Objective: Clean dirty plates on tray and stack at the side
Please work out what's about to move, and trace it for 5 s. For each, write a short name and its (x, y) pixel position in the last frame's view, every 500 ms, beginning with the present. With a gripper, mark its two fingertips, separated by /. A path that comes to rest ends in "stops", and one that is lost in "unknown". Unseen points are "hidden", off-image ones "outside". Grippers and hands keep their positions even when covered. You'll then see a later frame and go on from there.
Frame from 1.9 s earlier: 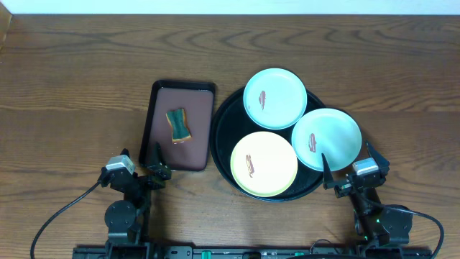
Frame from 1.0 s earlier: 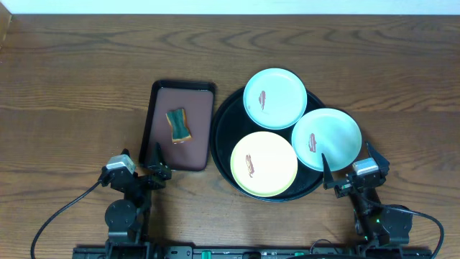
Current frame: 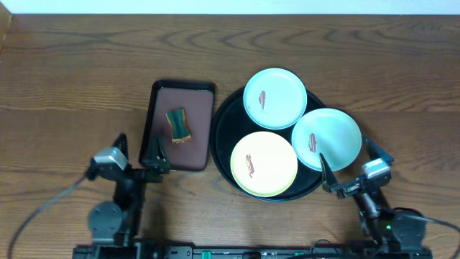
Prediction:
green and orange sponge: (178, 125) (178, 125) (178, 125) (179, 127) (180, 133) (180, 133) (182, 134) (184, 135) (189, 136) stops
robot's left gripper: (125, 134)/(155, 131) (129, 105)/(161, 94) (155, 121)/(182, 110) (178, 139)/(185, 137) (170, 135)/(186, 129) (169, 129)/(181, 124) (179, 128)/(189, 125) (180, 132)/(197, 127) (184, 131)/(197, 128) (191, 134)/(200, 132) (188, 139)/(202, 136)
robot's right gripper: (320, 153)/(360, 137) (327, 112)/(365, 104) (310, 101)/(341, 103) (300, 102)/(329, 103) (300, 102)/(329, 103) (301, 102)/(330, 103) (301, 103)/(331, 103) (301, 103)/(331, 103) (301, 103)/(331, 104) (303, 102)/(333, 103) (303, 98)/(334, 99)

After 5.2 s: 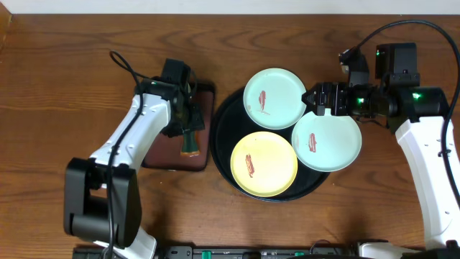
green and orange sponge: (190, 139) (190, 140) (191, 126) (221, 101) (239, 95) (259, 104) (267, 103) (263, 101) (261, 105) (261, 113) (255, 112)
light blue plate: (275, 99) (275, 99) (275, 99) (275, 99) (269, 101) (272, 102) (275, 103) (274, 104) (271, 105) (263, 105) (258, 104)
robot's left gripper: (184, 130)/(200, 126) (190, 141)/(192, 140) (191, 122)/(192, 122) (221, 95)/(222, 94) (239, 88)/(241, 88) (261, 100)/(262, 100) (269, 96)/(270, 96) (251, 107)/(253, 107) (280, 98)/(281, 97) (255, 111)/(256, 111) (253, 110)/(254, 109)
robot's right gripper: (303, 98)/(333, 99) (303, 98)/(333, 99) (318, 84)/(333, 85) (303, 93)/(314, 94) (296, 103)/(296, 103) (300, 111)/(300, 111) (305, 107)/(305, 107) (305, 109)/(305, 109) (306, 109)/(306, 109) (306, 110)/(306, 110) (290, 101)/(302, 100)

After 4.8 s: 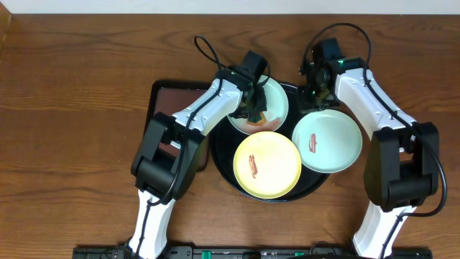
green and orange sponge: (255, 113) (255, 112) (258, 112) (250, 99) (252, 109) (251, 111) (253, 105) (261, 107) (258, 110) (254, 108) (259, 109)
light blue plate: (257, 105) (258, 104) (264, 102) (267, 97) (265, 96) (263, 97) (264, 109) (265, 117) stops
robot's left gripper: (253, 110)/(254, 109) (254, 108)/(255, 108) (256, 107)/(258, 107) (245, 94)/(247, 94) (252, 106)/(253, 105) (250, 109)/(252, 109) (253, 103)/(254, 103) (259, 97)/(260, 97) (258, 111)/(259, 110) (255, 102)/(256, 101) (265, 105)/(267, 104)
robot's right gripper: (303, 107)/(304, 107) (285, 103)/(293, 102) (294, 109)/(294, 109) (305, 113)/(305, 113) (295, 100)/(308, 98) (290, 102)/(290, 102) (293, 115)/(293, 115) stops

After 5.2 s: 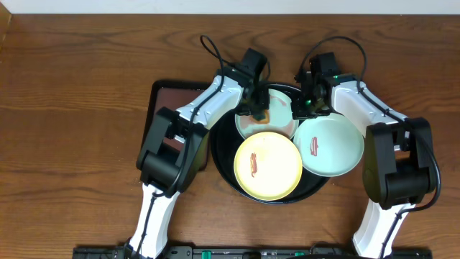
green and orange sponge: (259, 112) (241, 108) (196, 110) (176, 123) stops
light blue plate: (267, 117) (266, 114) (266, 113) (266, 112) (266, 113) (260, 92) (237, 74) (202, 87) (193, 82) (194, 72) (195, 63)
robot's left gripper: (258, 109)/(259, 109) (240, 107)/(241, 107) (189, 95)/(191, 95) (165, 127)/(179, 123) (144, 105)/(173, 95) stops
robot's right gripper: (295, 113)/(295, 113) (294, 110)/(294, 110) (294, 108)/(294, 108) (292, 105)/(296, 105) (289, 105)/(295, 105) (291, 99)/(291, 99) (263, 64)/(263, 64) (229, 73)/(229, 73) (215, 58)/(215, 58) (218, 51)/(218, 51) (218, 48)/(218, 48)

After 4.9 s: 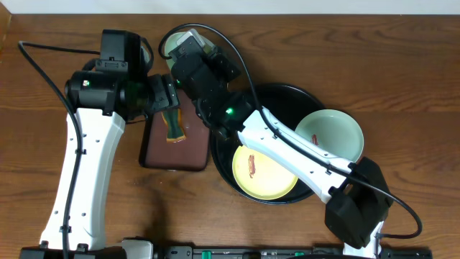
light blue plate: (195, 63) (195, 62) (196, 63) (198, 64) (199, 65) (199, 65) (199, 65) (270, 73) (342, 81) (401, 90) (409, 106)
robot's right gripper: (218, 49)/(218, 49) (218, 47)/(218, 47) (217, 49)/(217, 49) (215, 45)/(215, 45) (213, 44)/(213, 44) (213, 44)/(213, 44) (213, 44)/(213, 44) (246, 47)/(246, 47) (349, 61)/(349, 61) (450, 130)/(450, 130) (443, 137)/(455, 157)

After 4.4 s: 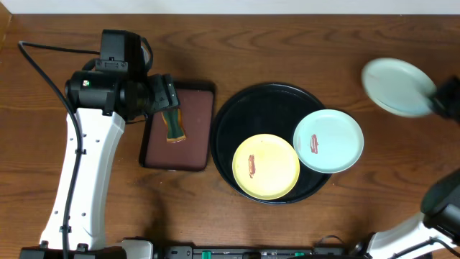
green and orange sponge: (173, 124) (173, 124) (173, 124) (173, 124) (173, 124) (173, 124) (173, 124) (173, 124) (174, 126) (176, 131) (177, 136)
light blue plate: (399, 87) (407, 103) (416, 118) (424, 134) stops
light blue plate: (328, 141) (328, 141) (328, 141) (328, 141) (311, 120) (294, 103) (277, 103) stops
robot's left gripper: (141, 105)/(173, 94) (141, 105)/(173, 94) (141, 105)/(173, 94) (141, 105)/(173, 94) (141, 105)/(173, 94) (143, 105)/(174, 94) (145, 107)/(177, 96) (152, 112)/(181, 102) (170, 128)/(181, 124) (170, 133)/(183, 130) (177, 145)/(180, 144)
robot's right gripper: (436, 111)/(436, 111) (445, 148)/(453, 161) (410, 114)/(426, 129) (364, 139)/(375, 142) (358, 136)/(358, 136) (316, 106)/(316, 106) (305, 107)/(309, 108) (311, 94)/(318, 94) stops

